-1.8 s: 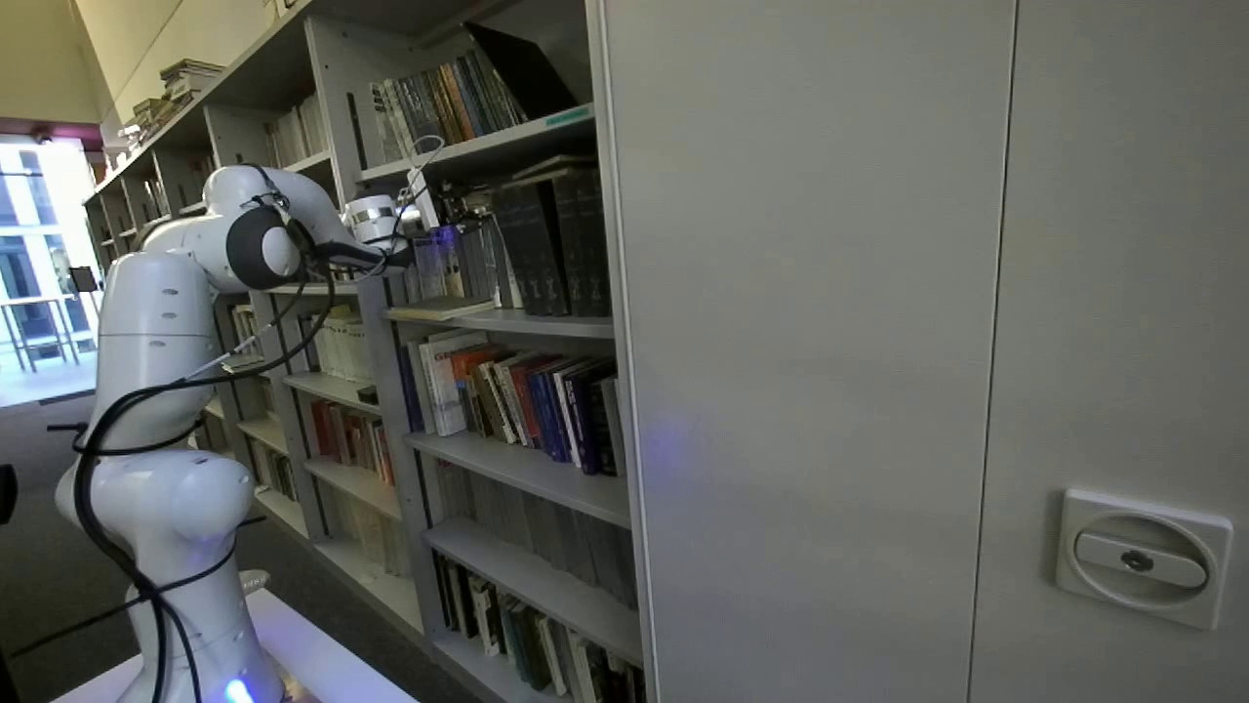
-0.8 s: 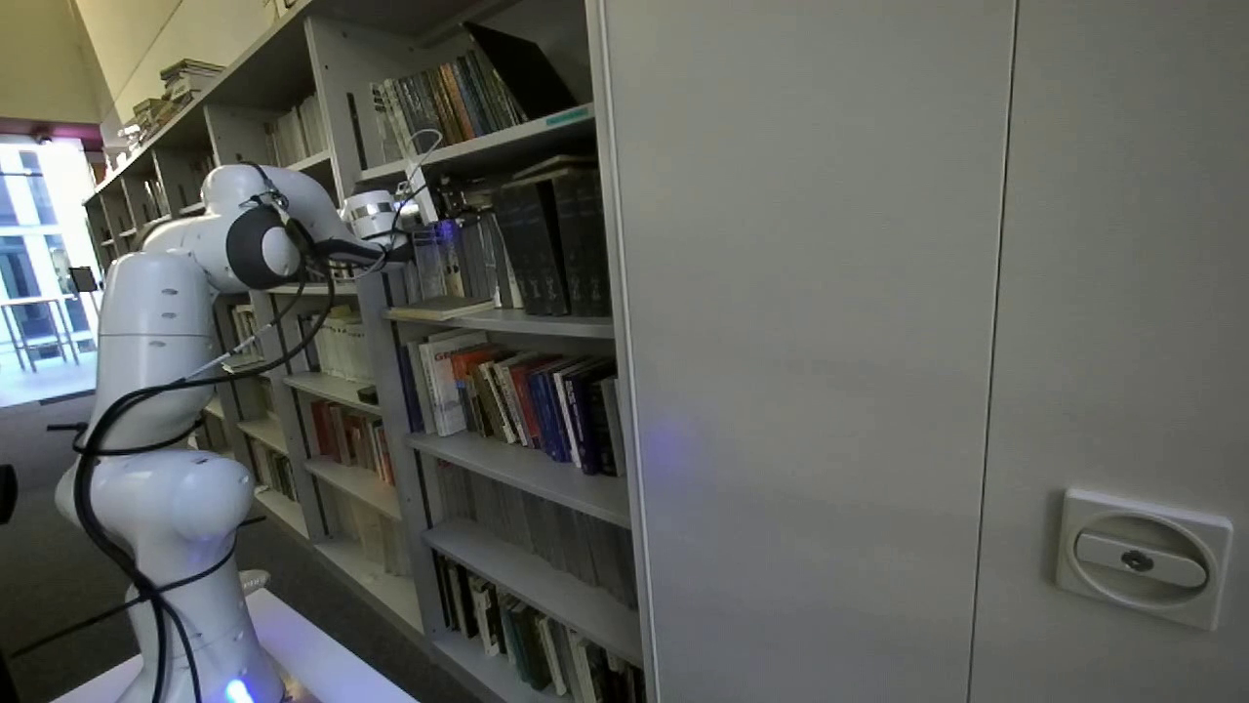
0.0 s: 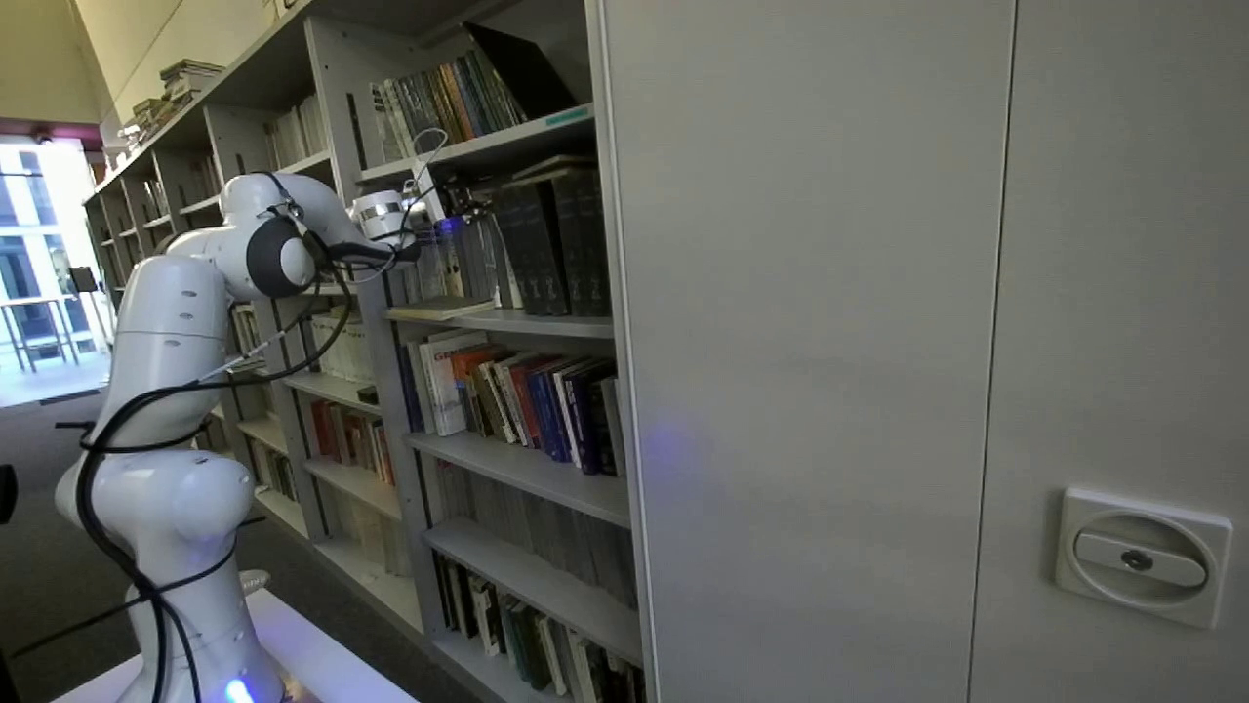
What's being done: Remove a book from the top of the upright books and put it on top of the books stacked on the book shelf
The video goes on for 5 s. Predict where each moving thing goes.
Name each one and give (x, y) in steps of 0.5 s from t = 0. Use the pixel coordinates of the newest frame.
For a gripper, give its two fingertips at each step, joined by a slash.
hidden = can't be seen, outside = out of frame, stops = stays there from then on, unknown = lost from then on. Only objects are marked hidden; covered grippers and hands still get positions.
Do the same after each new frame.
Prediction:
thin pale book: (488, 197) (488, 197) (488, 197) (487, 196) (485, 196) (478, 204) (470, 212) (464, 219) (460, 224) (454, 236) (451, 257)
gripper: (492, 176)/(500, 197) (498, 184)/(499, 188) (497, 183)/(499, 188) (491, 184)/(492, 188) (489, 179)/(491, 184) (489, 184)/(491, 189) (475, 210)/(476, 215) (464, 225)/(466, 230) (462, 228)/(464, 234) (454, 236)/(455, 241) (454, 255)/(455, 260)

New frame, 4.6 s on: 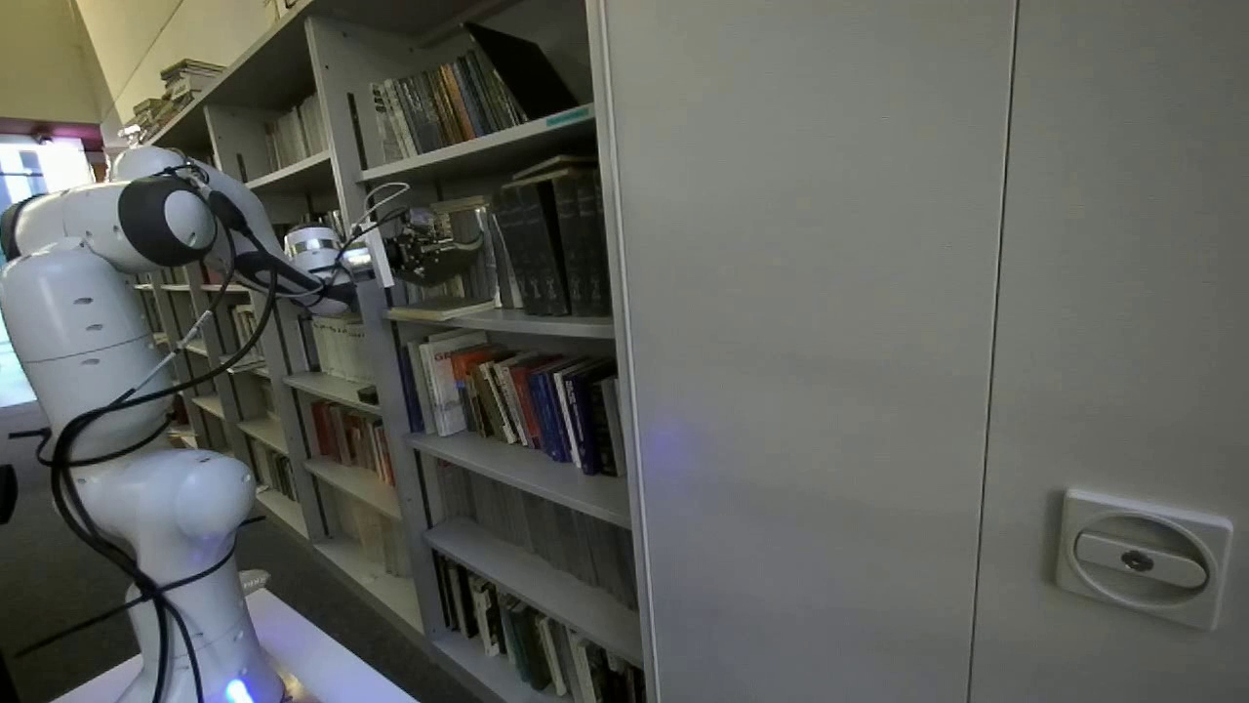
thin pale book: (453, 238) (451, 261) (453, 283) (450, 287) (447, 291) (445, 295) stops
gripper: (453, 239)/(455, 244) (454, 260)/(455, 265) (461, 281)/(462, 286) (462, 305)/(462, 310) (451, 303)/(451, 308) (448, 285)/(449, 290) (453, 285)/(455, 293) (450, 271)/(456, 299) (441, 275)/(439, 310) (439, 275)/(433, 309) (431, 248)/(428, 284)

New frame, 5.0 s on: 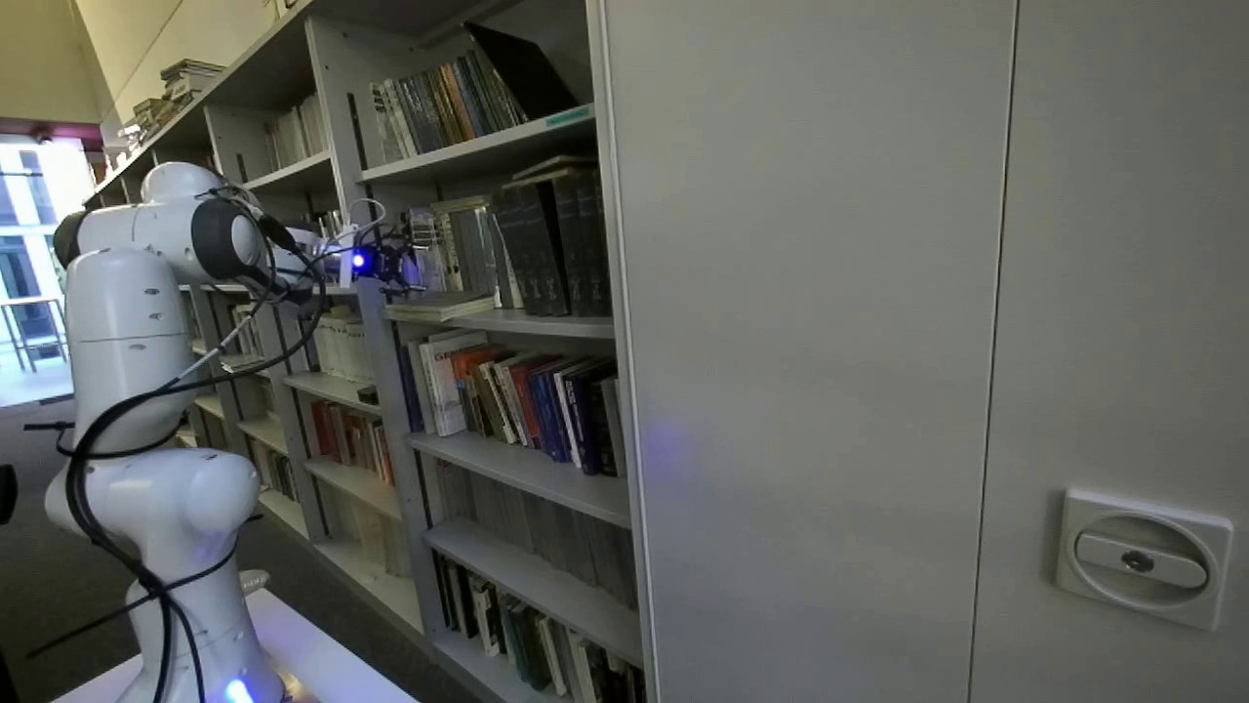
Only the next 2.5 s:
gripper: (431, 248)/(428, 284) (424, 226)/(422, 264) (413, 249)/(402, 283) (404, 276)/(382, 303) (373, 269)/(350, 289) (359, 283)/(338, 295)

